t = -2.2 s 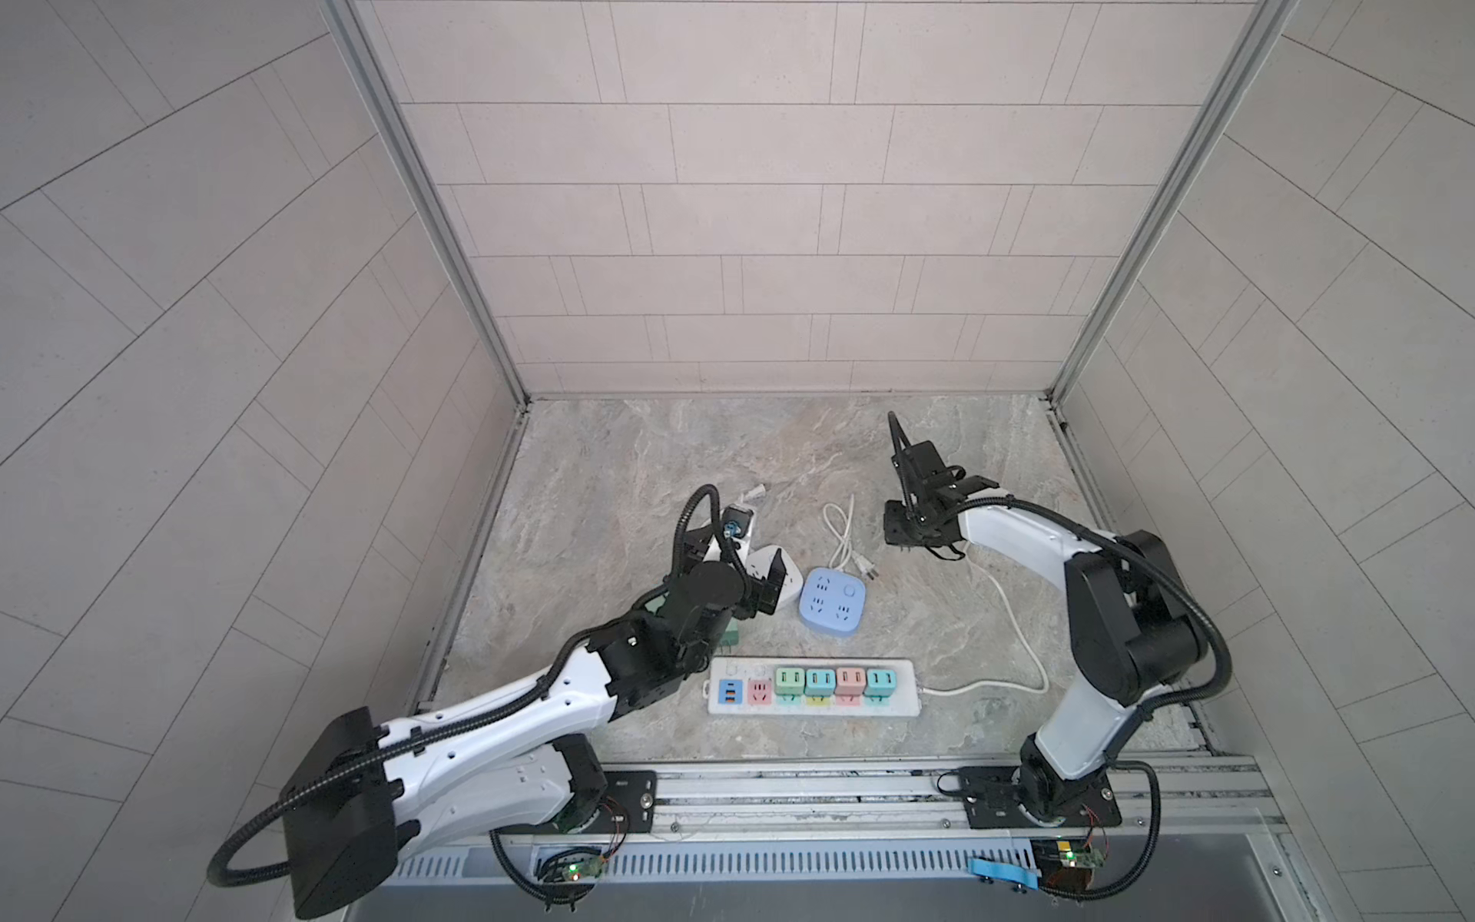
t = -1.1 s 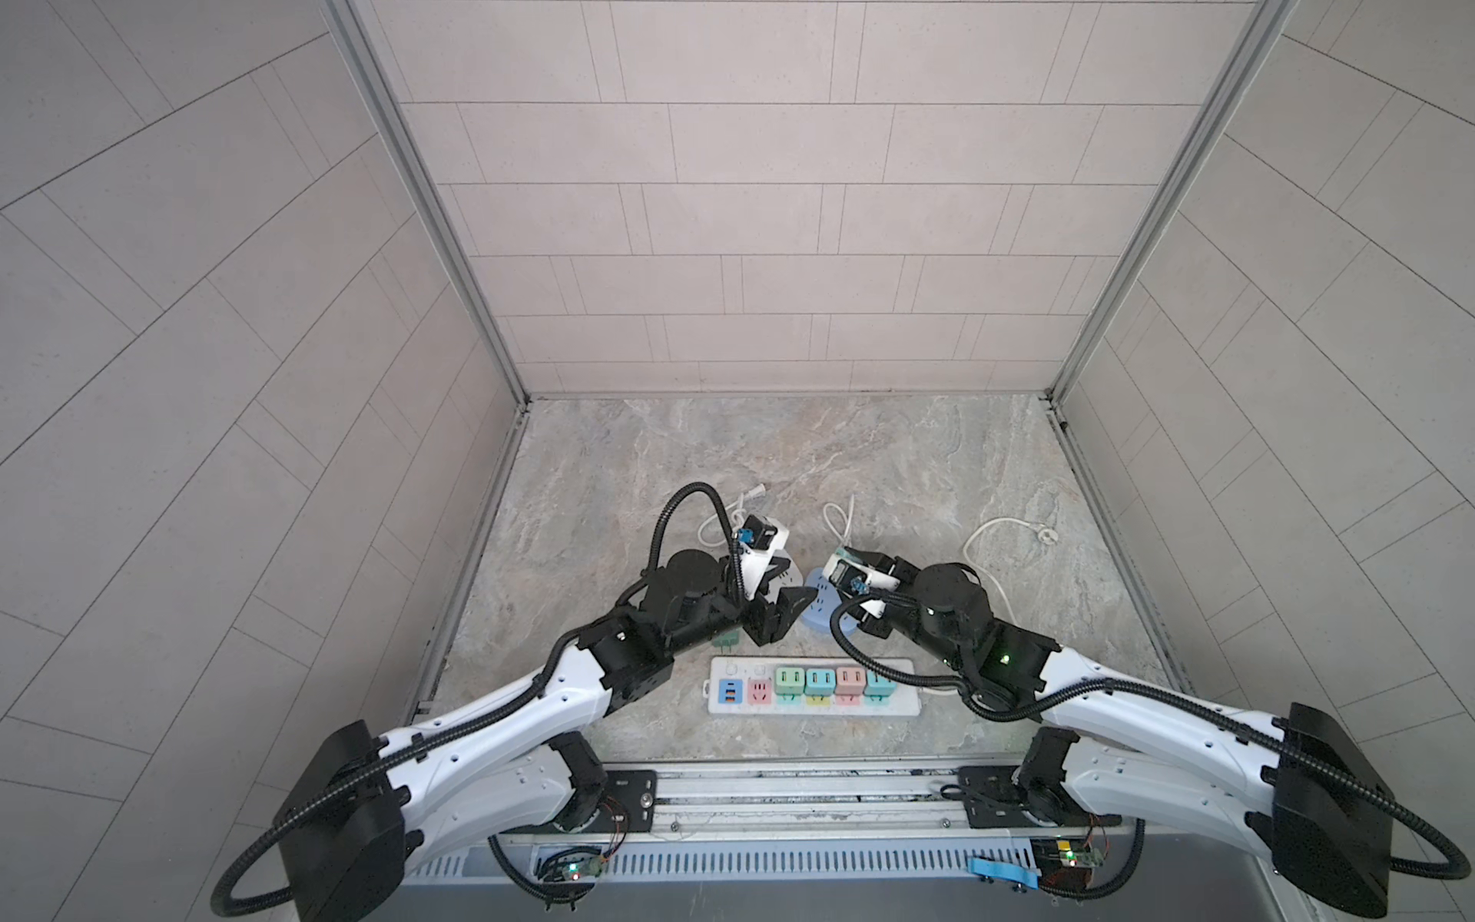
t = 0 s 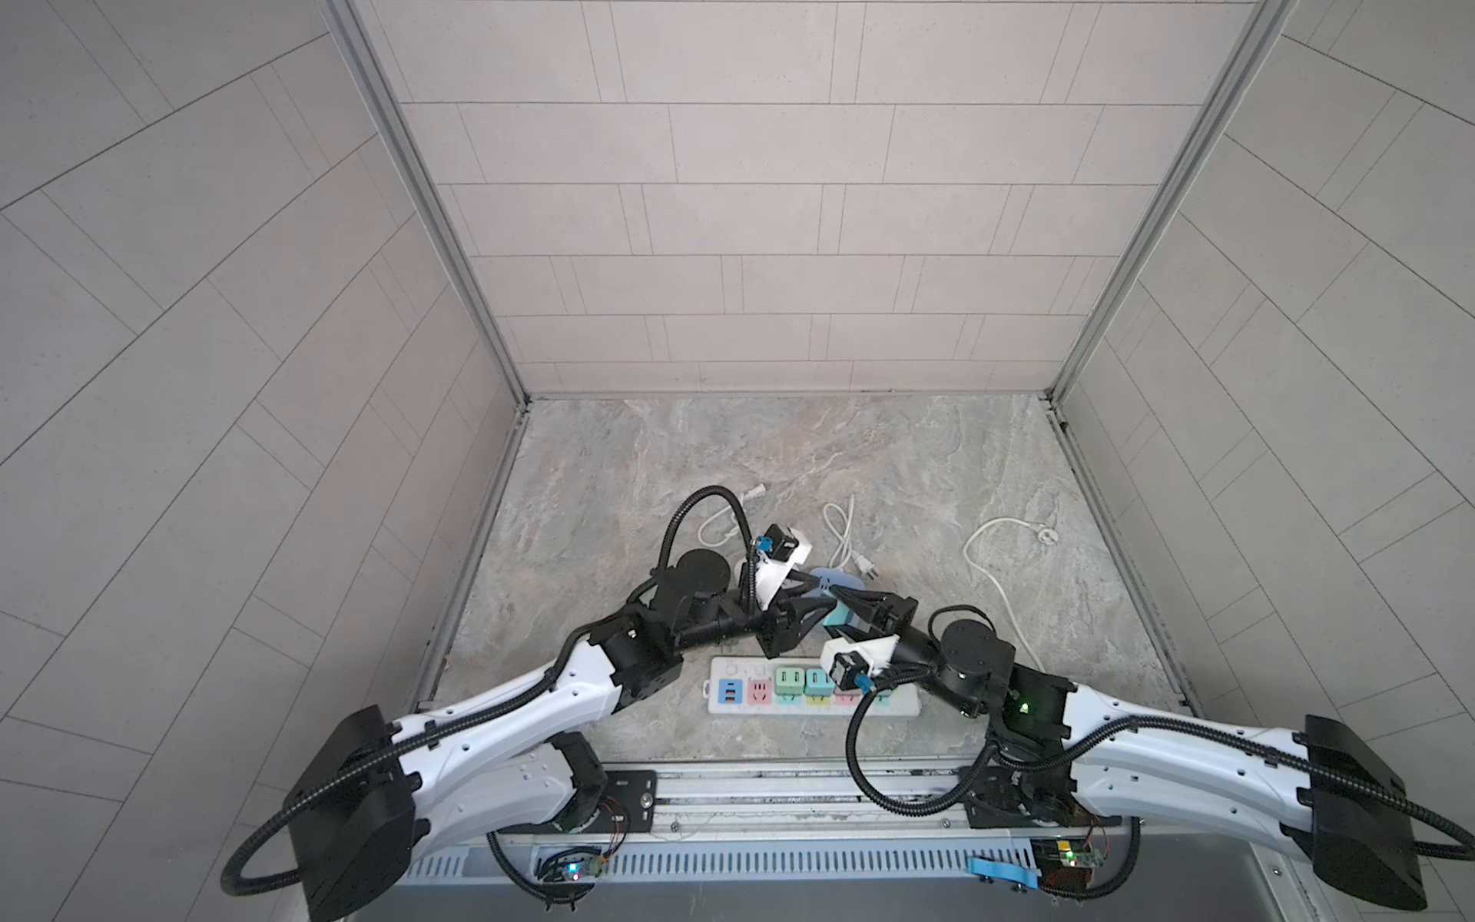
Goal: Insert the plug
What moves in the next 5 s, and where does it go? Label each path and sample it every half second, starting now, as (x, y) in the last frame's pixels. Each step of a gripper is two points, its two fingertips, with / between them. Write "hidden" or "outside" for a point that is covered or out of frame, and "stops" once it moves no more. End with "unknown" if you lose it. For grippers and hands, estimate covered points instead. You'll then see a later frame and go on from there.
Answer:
teal plug adapter: (837, 613) (827, 595) (825, 592) (825, 590) (827, 590) (818, 581) hidden hidden hidden hidden hidden
left gripper: (816, 579)/(837, 604) (818, 581)/(839, 609) (821, 581)/(841, 609) (825, 583)/(841, 609) (825, 583)/(837, 602) (814, 574)/(827, 595) (775, 603)/(785, 624) (742, 675)/(758, 687) (728, 703)/(751, 705) stops
right gripper: (832, 627)/(834, 592) (825, 611)/(827, 581) (823, 606)/(825, 579) (823, 604)/(825, 574) (825, 604)/(830, 572) (825, 615)/(857, 544) (921, 533)/(971, 517) (943, 542)/(989, 535) (950, 546)/(1000, 544) stops

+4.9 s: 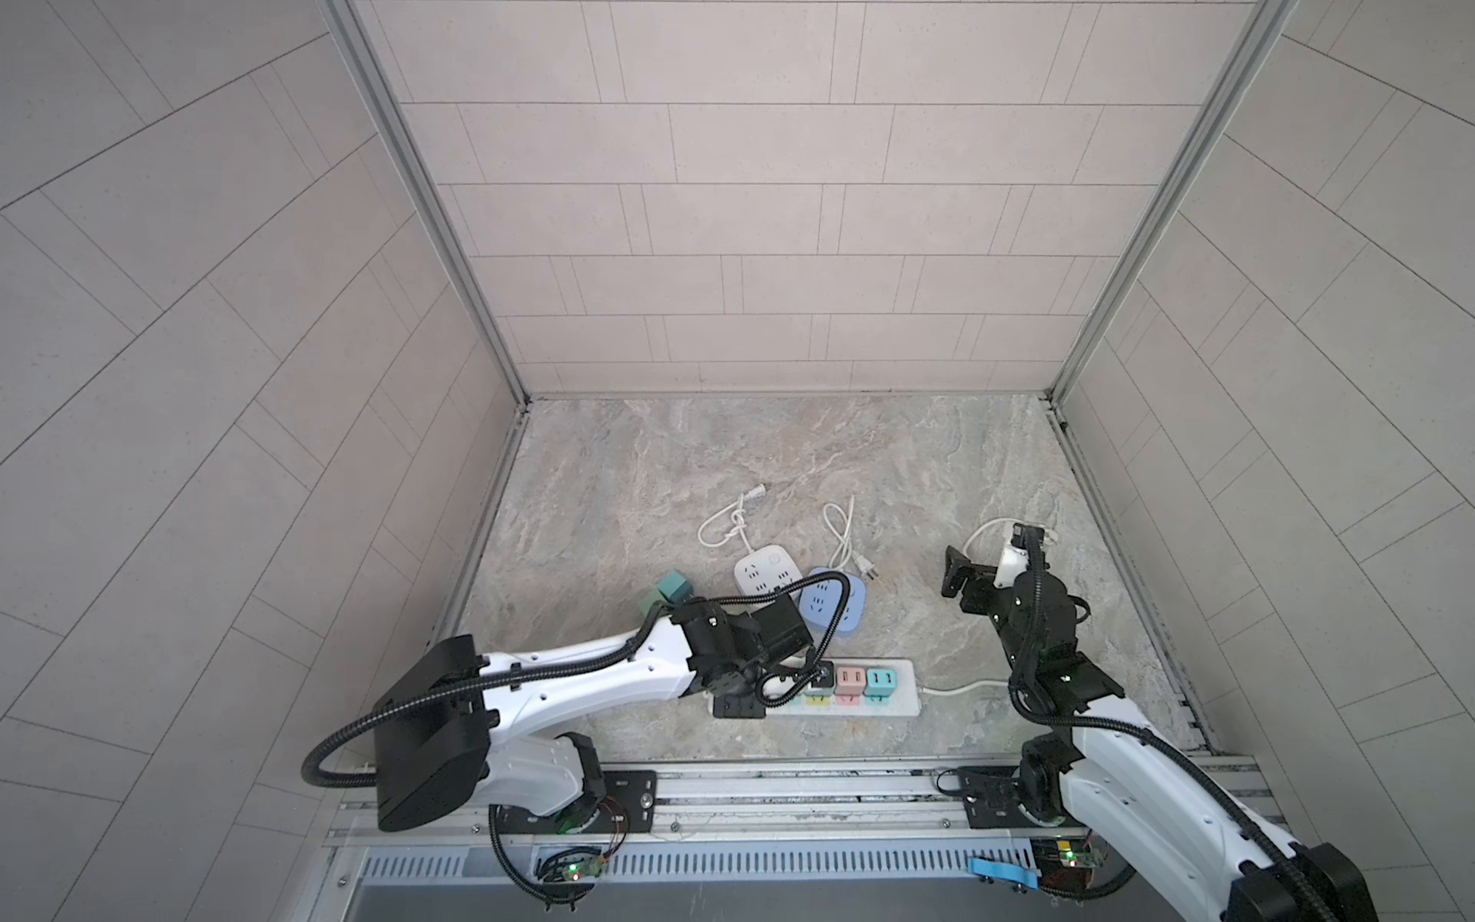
teal plug adapter: hidden hidden hidden hidden hidden hidden (758, 664) (758, 664) (758, 664) (779, 667) (831, 674)
long white power strip: (814, 687) (814, 687) (814, 687) (814, 687) (814, 687) (812, 685) (811, 685) (811, 685) (811, 685) (831, 686) (882, 690)
left gripper: (733, 703)/(756, 705) (737, 701)/(761, 703) (735, 698)/(761, 701) (736, 697)/(761, 699) (739, 689)/(765, 691) (738, 683)/(763, 680) (710, 621)/(761, 628) (685, 621)/(734, 637) (684, 643)/(725, 661) (721, 648)/(757, 663) (762, 620)/(800, 637)

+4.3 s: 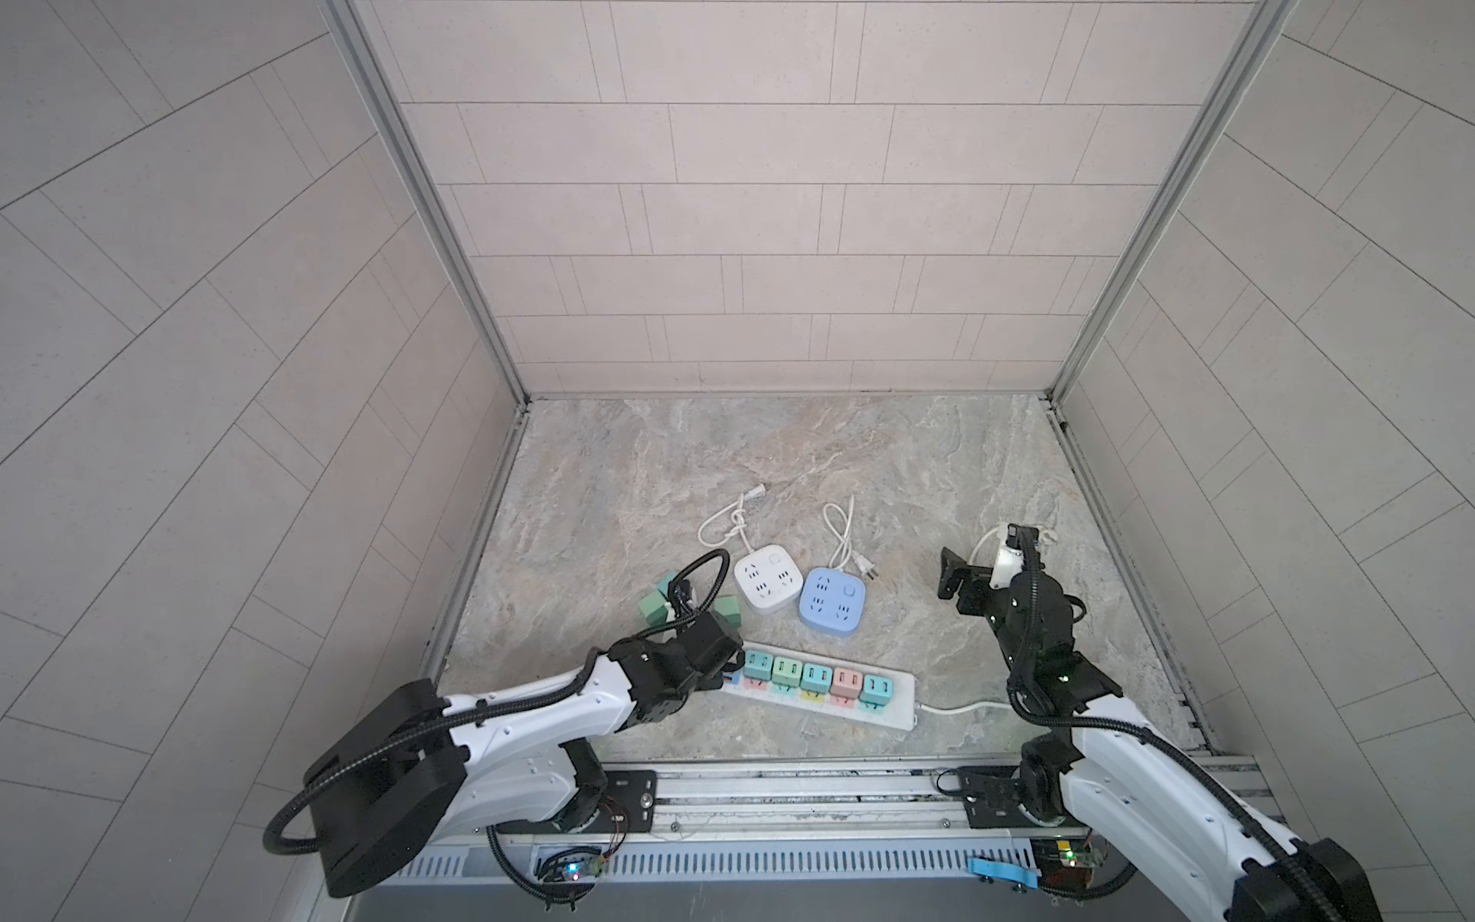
teal plug adapter: (758, 664) (810, 671) (862, 679) (903, 685) stops
long white power strip: (811, 685) (861, 689) (912, 693) (952, 696) stops
white square socket block: (767, 576) hidden hidden hidden (767, 576) hidden hidden (767, 579) (755, 593) (750, 602) (751, 605)
left gripper: (705, 659)/(740, 673) (746, 631)/(783, 648) (786, 603)/(825, 622) (784, 574)/(830, 595) (613, 539)/(680, 560) (575, 529)/(636, 529) (567, 526)/(625, 526) stops
right gripper: (943, 549)/(996, 544) (948, 535)/(1002, 531) (954, 522)/(1009, 518) (932, 526)/(977, 515) (797, 597)/(790, 553) (737, 618)/(735, 572) (737, 609)/(735, 565) (755, 585)/(748, 550) (746, 604)/(741, 570) (741, 622)/(736, 584) (738, 636)/(733, 593)

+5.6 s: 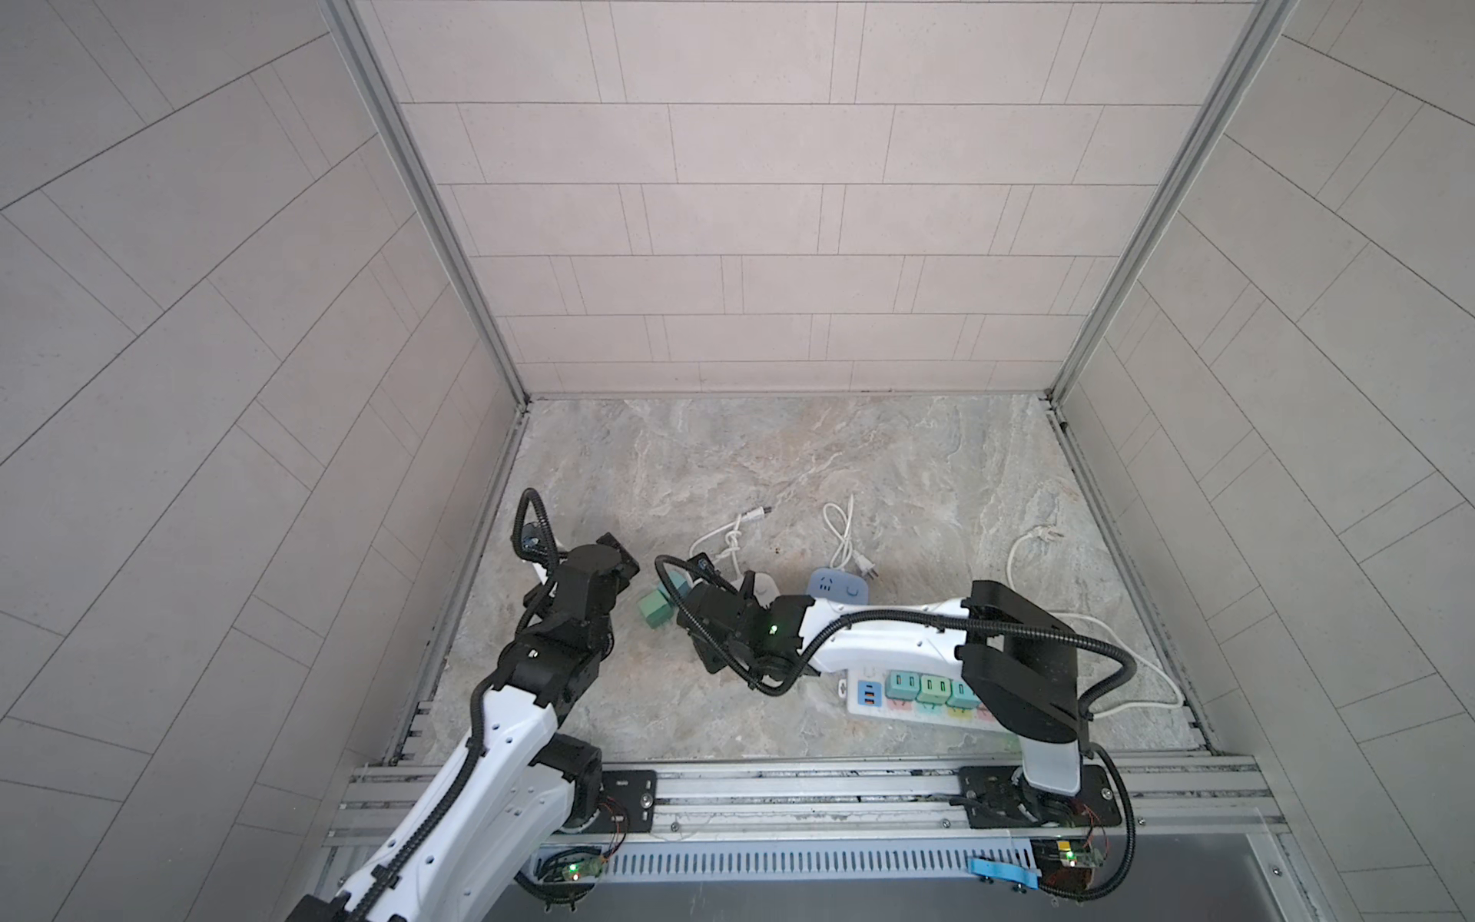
green plug adapter: hidden hidden hidden hidden hidden hidden hidden hidden (871, 578) (856, 598) (842, 604)
left gripper: (551, 535)/(608, 535) (551, 535)/(608, 535) (551, 535)/(608, 535) (551, 535)/(608, 535) (551, 535)/(607, 535) (552, 532)/(611, 533) (598, 534)/(659, 539) (668, 543)/(724, 553) (738, 557)/(788, 575) (797, 582)/(834, 616) (811, 586)/(841, 621)
right gripper: (708, 668)/(698, 622) (696, 668)/(696, 622) (701, 670)/(696, 627) (705, 671)/(696, 633) (704, 672)/(697, 640) (711, 670)/(706, 643) (763, 644)/(762, 620) (820, 612)/(830, 589) (864, 590)/(882, 568) (850, 611)/(867, 583) (839, 618)/(850, 589)

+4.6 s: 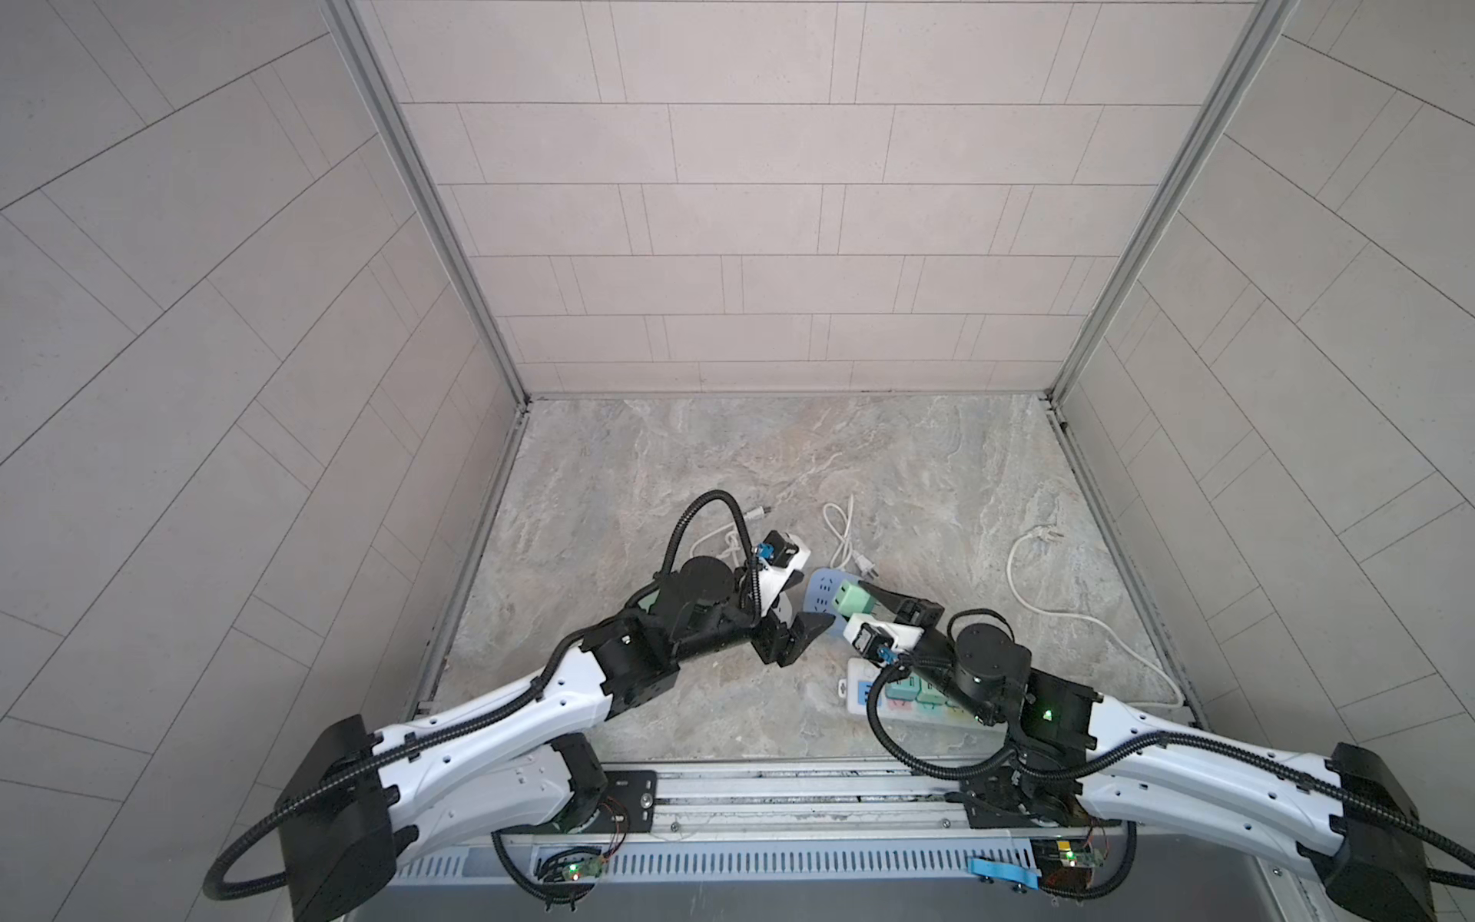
left gripper: (800, 583)/(837, 618) (815, 588)/(843, 622) (826, 591)/(846, 624) (831, 592)/(844, 619) (831, 595)/(843, 617) (805, 599)/(821, 620) (753, 603)/(767, 623) (740, 618)/(758, 623) (742, 628)/(764, 621) (753, 624)/(776, 613) (760, 615)/(783, 605)
right gripper: (846, 615)/(862, 585) (837, 618)/(845, 590) (831, 618)/(837, 590) (830, 615)/(838, 587) (830, 625)/(847, 576) (860, 612)/(894, 558) (924, 559)/(972, 544) (928, 566)/(947, 542) (921, 583)/(923, 547) (908, 590)/(908, 551) (906, 590)/(906, 551)

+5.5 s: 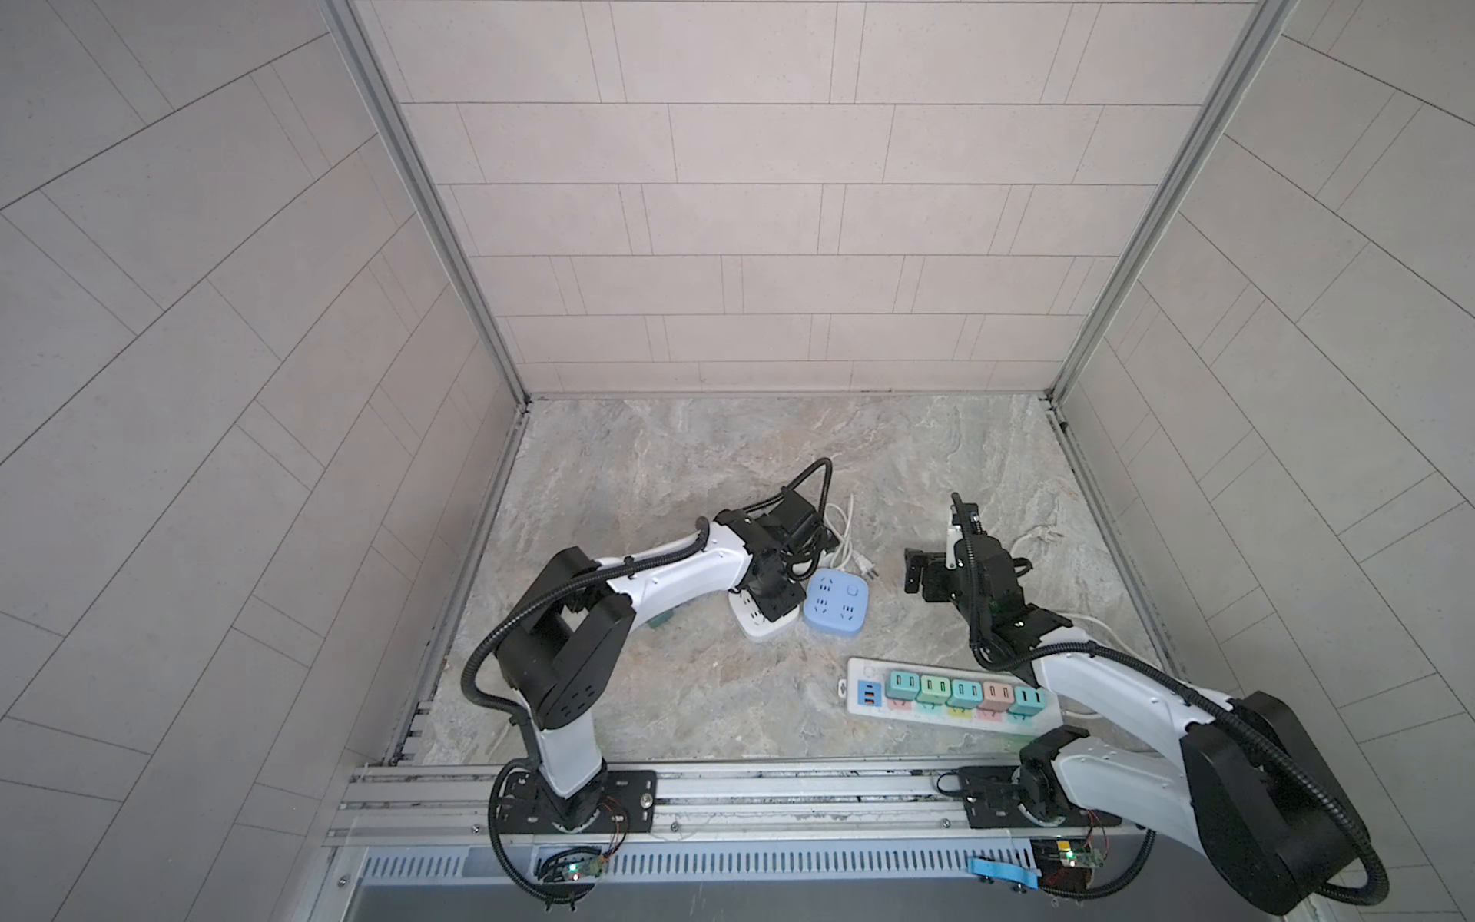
left gripper: (767, 613)/(790, 604) (772, 622)/(795, 613) (772, 622)/(795, 613) (768, 621)/(794, 615) (750, 616)/(787, 623) (713, 575)/(766, 584) (659, 526)/(716, 524) (603, 519)/(665, 520) (561, 526)/(625, 527) (532, 542)/(592, 535) (531, 543)/(591, 536)
right gripper: (906, 590)/(906, 551) (906, 588)/(906, 549) (906, 588)/(908, 549) (907, 587)/(909, 548) (912, 584)/(914, 545) (938, 581)/(952, 540) (932, 579)/(937, 538) (847, 599)/(840, 554) (737, 623)/(727, 575) (668, 624)/(660, 581) (667, 619)/(665, 579)

